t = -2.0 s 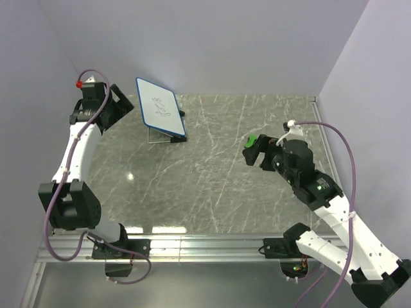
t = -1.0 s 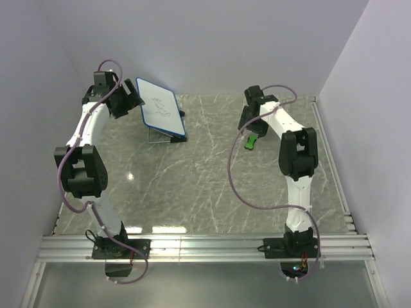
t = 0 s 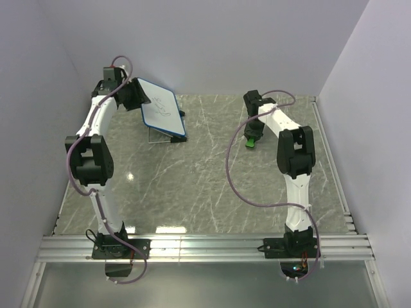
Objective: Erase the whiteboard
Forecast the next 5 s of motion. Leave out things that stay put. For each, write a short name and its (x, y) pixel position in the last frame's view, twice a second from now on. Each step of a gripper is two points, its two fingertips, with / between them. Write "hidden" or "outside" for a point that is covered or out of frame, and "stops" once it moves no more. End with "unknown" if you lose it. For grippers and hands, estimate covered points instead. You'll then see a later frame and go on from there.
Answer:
blue-framed whiteboard on stand: (161, 108) (154, 104) (145, 98) (137, 93) (151, 109) (168, 116) (187, 120) (192, 123) stops
green eraser: (251, 141) (250, 136) (247, 133) (245, 130) (245, 130) (242, 131) (238, 132) (214, 122) (195, 114) (204, 119) (196, 116)
robot's left gripper: (142, 106)/(150, 101) (155, 104)/(155, 104) (140, 103)/(140, 103) (127, 95)/(127, 95) (141, 108)/(141, 108) (153, 107)/(153, 107) (181, 117)/(181, 117) (185, 120)/(185, 120) stops
robot's right gripper: (251, 139)/(255, 141) (250, 129)/(255, 131) (245, 123)/(250, 125) (244, 127)/(248, 129) (244, 127)/(249, 128) (243, 128)/(248, 130) (237, 129)/(241, 130) (210, 112)/(214, 114) (191, 106)/(193, 108) (203, 120)/(207, 123) (187, 109)/(190, 112)

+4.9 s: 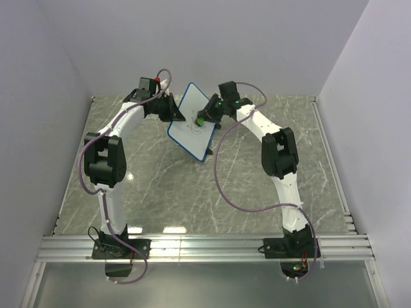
green eraser: (201, 119) (183, 107) (202, 138) (189, 126) (202, 140) (203, 141) (199, 137) (198, 137) (196, 134) (190, 131) (186, 128)
robot's right gripper: (198, 117)/(201, 119) (180, 105)/(183, 108) (199, 137)/(203, 139) (186, 123)/(189, 126) (191, 127)/(194, 130) (204, 144)/(208, 146) (194, 130)/(201, 135) (198, 134)/(198, 134) (196, 132)/(196, 132) (187, 126)/(188, 127) (185, 125)/(186, 126)

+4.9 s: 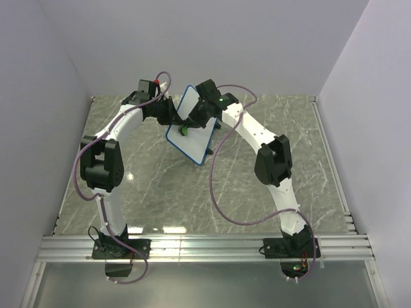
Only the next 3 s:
green eraser: (185, 128) (193, 127) (191, 115) (202, 117) (234, 154) (244, 171) (244, 171)
robot's left gripper: (184, 124)/(184, 124) (183, 125)/(183, 125) (184, 124)/(184, 124) (185, 125)/(185, 125) (179, 136)/(187, 134) (172, 142)/(187, 138) (157, 126)/(178, 120)
robot's right gripper: (185, 125)/(186, 126) (193, 124)/(194, 125) (194, 120)/(195, 121) (191, 102)/(192, 103) (245, 154)/(246, 154) (240, 165)/(257, 174) (237, 143)/(257, 150)

